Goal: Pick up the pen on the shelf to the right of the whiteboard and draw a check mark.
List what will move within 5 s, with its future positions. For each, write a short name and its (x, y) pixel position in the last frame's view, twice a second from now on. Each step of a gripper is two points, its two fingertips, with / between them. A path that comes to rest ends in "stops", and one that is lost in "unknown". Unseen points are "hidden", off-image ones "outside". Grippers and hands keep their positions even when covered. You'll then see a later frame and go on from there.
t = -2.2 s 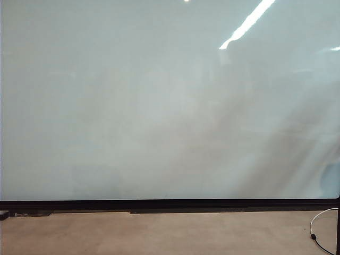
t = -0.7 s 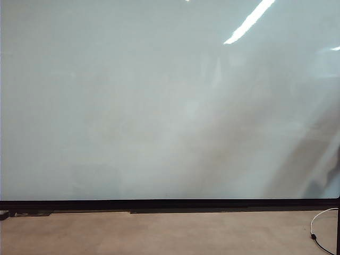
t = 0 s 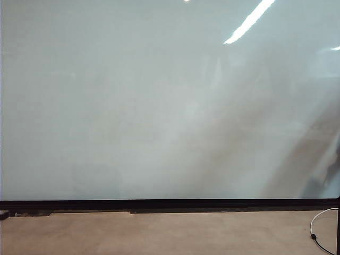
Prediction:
robot's right gripper: outside outside outside outside outside outside outside outside outside outside (330, 72)/(334, 72)

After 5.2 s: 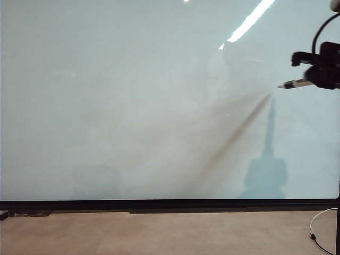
black and white marker pen: (305, 82) (251, 79) (211, 80) (196, 86) (199, 86) (202, 88) (205, 93) (213, 104) (216, 107) stops
robot's right gripper: (306, 75)/(310, 76) (249, 64)/(252, 66) (214, 77)/(217, 79) (197, 80)/(200, 82) (200, 80)/(203, 82) (205, 83)/(208, 85) (207, 87)/(210, 89) (216, 98)/(219, 100) (218, 101)/(221, 103) stops

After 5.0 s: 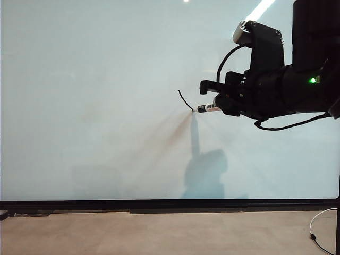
black and white marker pen: (215, 107) (215, 107) (216, 106) (219, 99) (223, 91) (225, 89) (227, 86) (235, 79) (248, 67) (274, 39) (301, 53)
robot's right gripper: (217, 102)/(221, 102) (217, 102)/(221, 102) (218, 102)/(221, 102) (221, 90)/(225, 90) (227, 81)/(230, 80) (228, 77)/(232, 76) (229, 74)/(233, 73) (236, 67)/(240, 66) (249, 55)/(252, 55) (275, 27)/(279, 26) (305, 35)/(310, 34)

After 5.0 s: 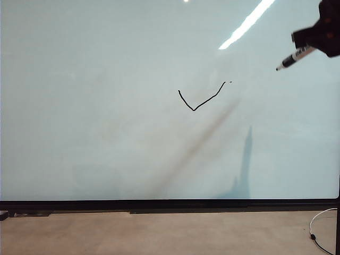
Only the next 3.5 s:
black and white marker pen: (301, 53) (323, 69) (334, 73) hidden hidden hidden hidden hidden
robot's right gripper: (305, 36)/(310, 35) (331, 52)/(335, 51) outside outside outside outside outside outside

